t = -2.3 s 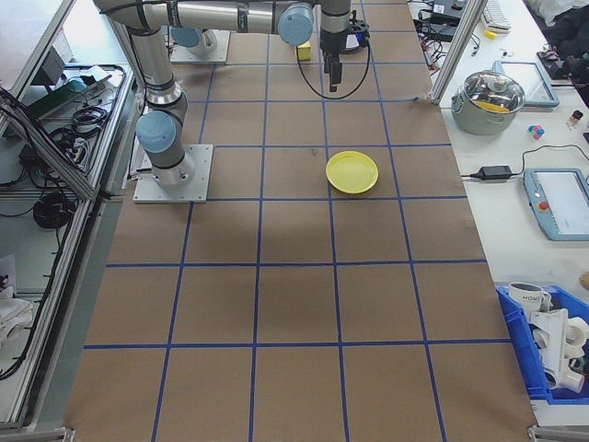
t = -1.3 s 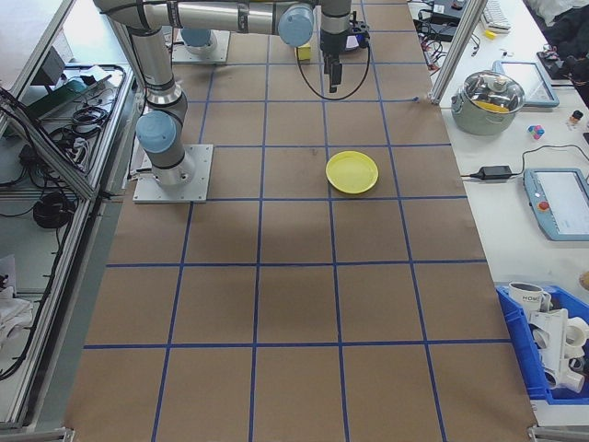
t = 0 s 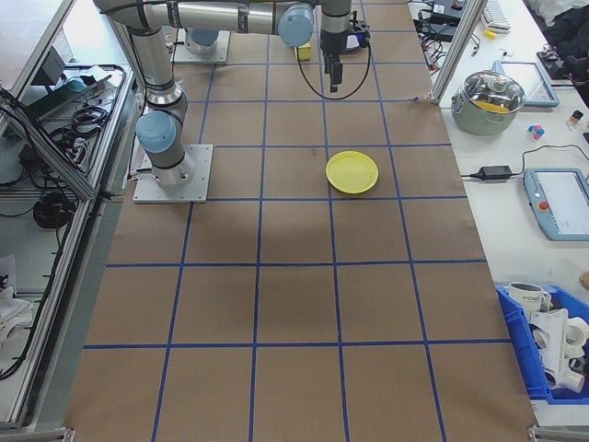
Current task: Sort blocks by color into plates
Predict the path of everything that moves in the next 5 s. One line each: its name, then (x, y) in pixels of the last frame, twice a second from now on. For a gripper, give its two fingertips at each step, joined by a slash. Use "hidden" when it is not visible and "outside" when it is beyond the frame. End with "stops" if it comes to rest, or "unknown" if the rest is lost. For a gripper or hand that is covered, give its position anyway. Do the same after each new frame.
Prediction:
right gripper: (334, 92)/(333, 82) (334, 92)/(334, 82) (335, 91)/(334, 81) (335, 91)/(334, 81) (336, 90)/(335, 80) (337, 90)/(336, 80) (338, 89)/(337, 79) (340, 90)/(339, 80) (343, 90)/(341, 80) stops

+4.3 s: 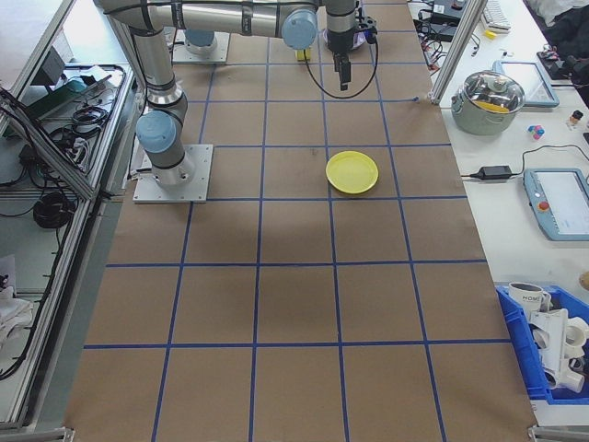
left gripper: (306, 53)/(306, 44) (306, 54)/(306, 45) (305, 55)/(305, 46) (305, 55)/(305, 46) (305, 55)/(305, 46) (305, 55)/(305, 46) (304, 55)/(304, 47) (304, 55)/(304, 48) (304, 54)/(304, 48) (304, 55)/(304, 49) (302, 63)/(302, 56)

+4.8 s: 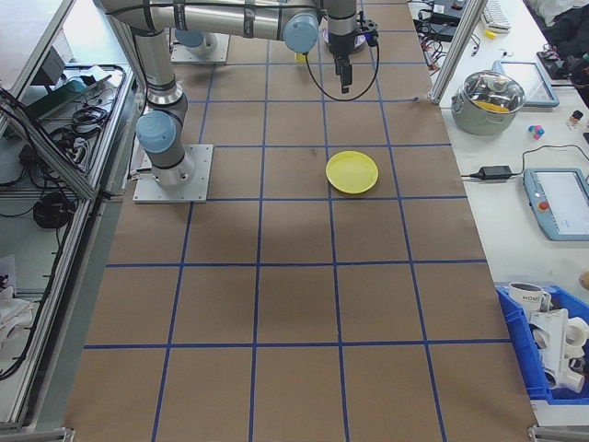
yellow block: (303, 54) (297, 68) (292, 82) (288, 94) (286, 100) stops
left gripper: (305, 56)/(305, 50) (299, 70)/(299, 64) (294, 85)/(294, 78) (290, 97)/(290, 90) (288, 102)/(289, 94) (292, 98)/(293, 89) (301, 87)/(302, 77) outside outside outside outside
right gripper: (345, 93)/(344, 83) (345, 93)/(344, 83) (345, 93)/(344, 83) (345, 93)/(344, 83) (346, 93)/(345, 83) (346, 93)/(345, 83) (343, 92)/(342, 82) (326, 94)/(326, 84) (310, 95)/(311, 85) (301, 98)/(302, 88) (295, 101)/(296, 91)

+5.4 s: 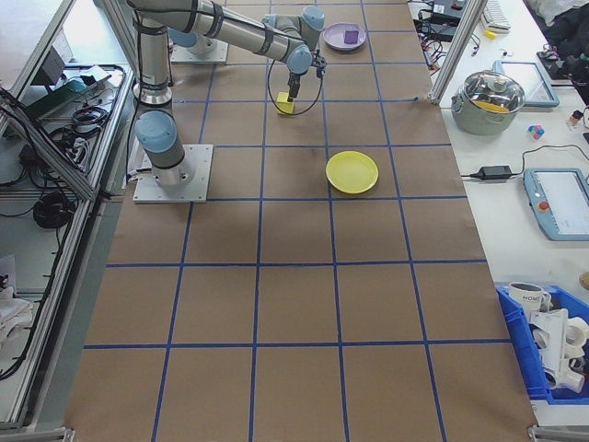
yellow block: (285, 103) (285, 104) (285, 104) (293, 99) (302, 93) (315, 101) (332, 126) (348, 151) (357, 166) stops
right gripper: (290, 103)/(291, 94) (288, 106)/(289, 97) (286, 110)/(287, 100) (292, 105)/(293, 96) (302, 98)/(303, 89) (314, 106)/(317, 97) (330, 130)/(334, 122) (346, 154)/(351, 147) (355, 159)/(360, 151) (356, 142)/(360, 132) (341, 123)/(343, 113)

